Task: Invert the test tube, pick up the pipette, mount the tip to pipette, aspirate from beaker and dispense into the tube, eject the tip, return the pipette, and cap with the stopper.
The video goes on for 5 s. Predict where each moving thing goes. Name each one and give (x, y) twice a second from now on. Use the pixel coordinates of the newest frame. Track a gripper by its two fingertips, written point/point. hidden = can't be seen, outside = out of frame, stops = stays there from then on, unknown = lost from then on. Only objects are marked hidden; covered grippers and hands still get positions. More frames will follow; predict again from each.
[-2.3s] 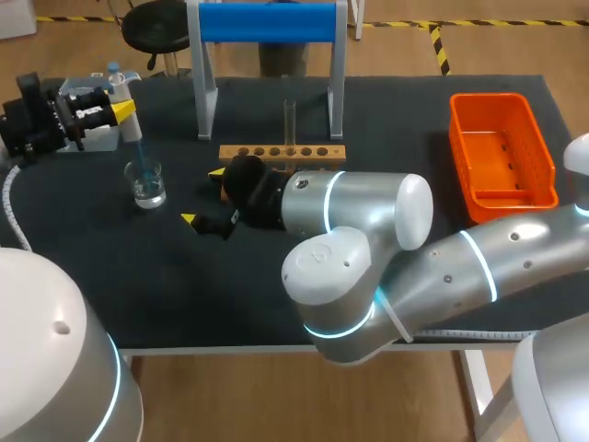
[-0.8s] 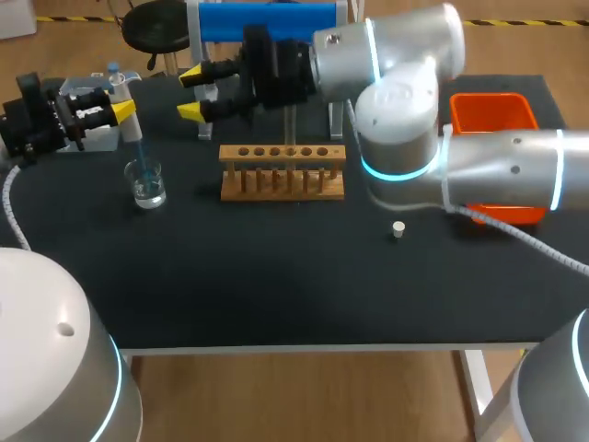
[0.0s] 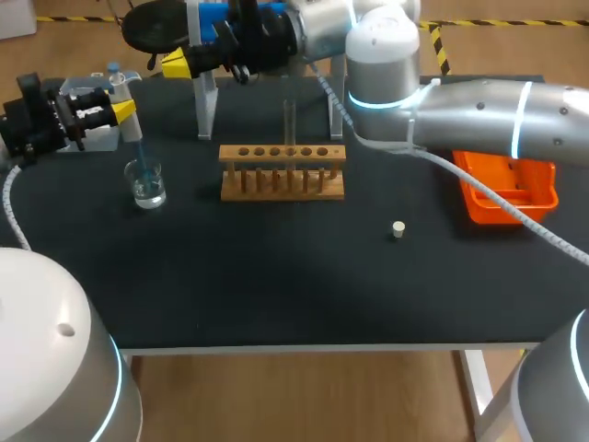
robot's right gripper: (158, 70)/(158, 70) (138, 54)/(138, 54) (113, 50)/(113, 50) (96, 51)/(96, 51) (91, 58)/(91, 58) (92, 65)/(92, 65) (98, 78)/(98, 78) (94, 53)/(94, 51) (146, 44)/(139, 18) (233, 60)/(225, 27) (291, 90)/(284, 57)

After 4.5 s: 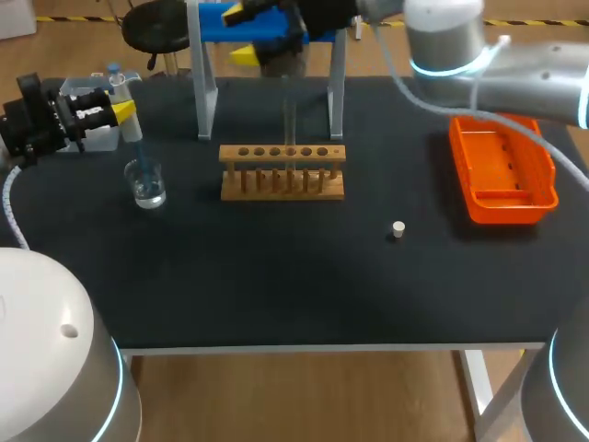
white pipette with blue tip: (127, 118) (127, 118) (127, 118) (127, 118) (127, 118) (127, 118) (127, 118) (127, 118) (127, 117) (126, 107) (134, 77)
robot's left gripper: (129, 93)/(133, 101) (129, 93)/(133, 101) (129, 93)/(133, 101) (129, 93)/(133, 101) (129, 93)/(133, 101) (129, 93)/(133, 101) (129, 93)/(133, 101) (129, 93)/(133, 101) (129, 93)/(133, 101) (126, 83)/(130, 92) (133, 48)/(138, 57)
robot's right gripper: (233, 60)/(225, 27) (291, 90)/(284, 57) (297, 113)/(289, 81) (292, 129)/(284, 97) (283, 140)/(277, 108) (280, 146)/(277, 113) (276, 146)/(274, 112) stops

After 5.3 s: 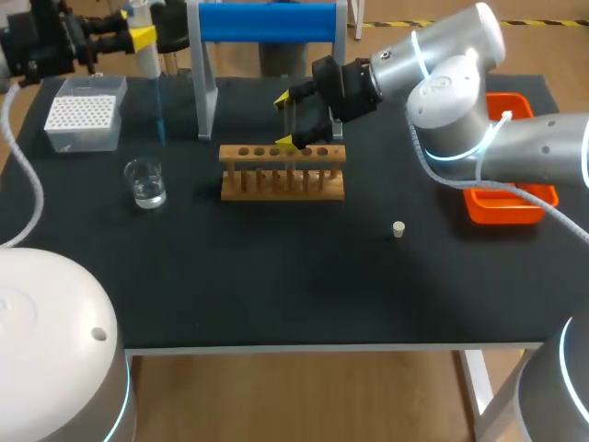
white pipette with blue tip: (147, 53) (192, 12) (243, 0) (275, 0) (282, 0) (283, 1) (283, 5) (284, 8) (287, 10) (292, 13) (290, 17)
robot's left gripper: (150, 19)/(154, 28) outside outside outside outside outside outside outside outside outside outside

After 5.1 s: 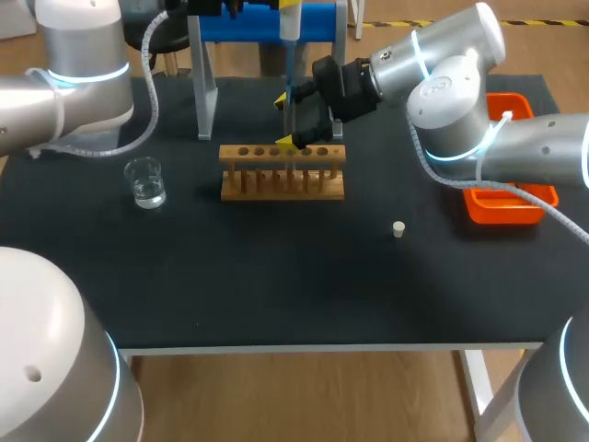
white pipette with blue tip: (290, 18) (288, 17) (289, 22) (288, 24) (288, 27) (288, 30) (289, 33) (289, 35) (290, 37) stops
robot's left gripper: outside outside outside outside outside/(300, 2) outside/(300, 5) (299, 1)/(301, 9) (300, 2)/(302, 11) (301, 5)/(302, 13) stops

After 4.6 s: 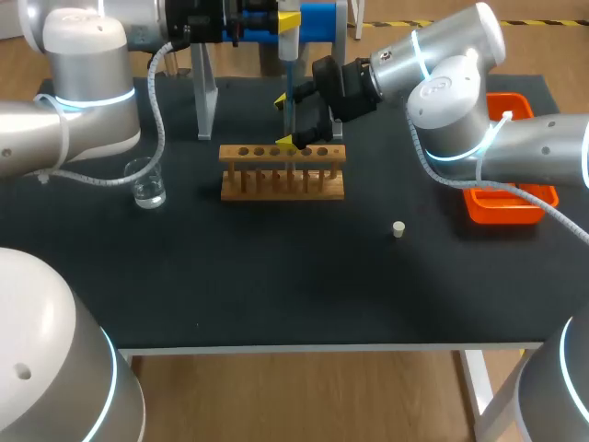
robot's right gripper: (275, 144)/(273, 110) (275, 144)/(273, 110) (275, 144)/(273, 110) (280, 137)/(278, 102) (323, 117)/(322, 79) (362, 80)/(363, 41) (380, 36)/outside (371, 4)/outside outside outside outside

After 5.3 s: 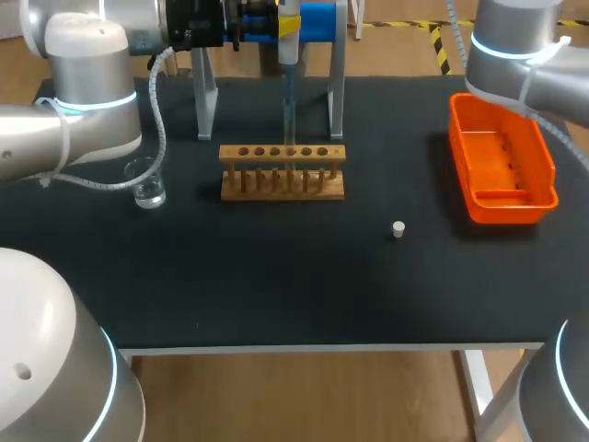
robot's right gripper: outside outside outside outside outside outside outside outside (352, 61)/(348, 25) (336, 103)/(332, 67) (313, 118)/(308, 84)

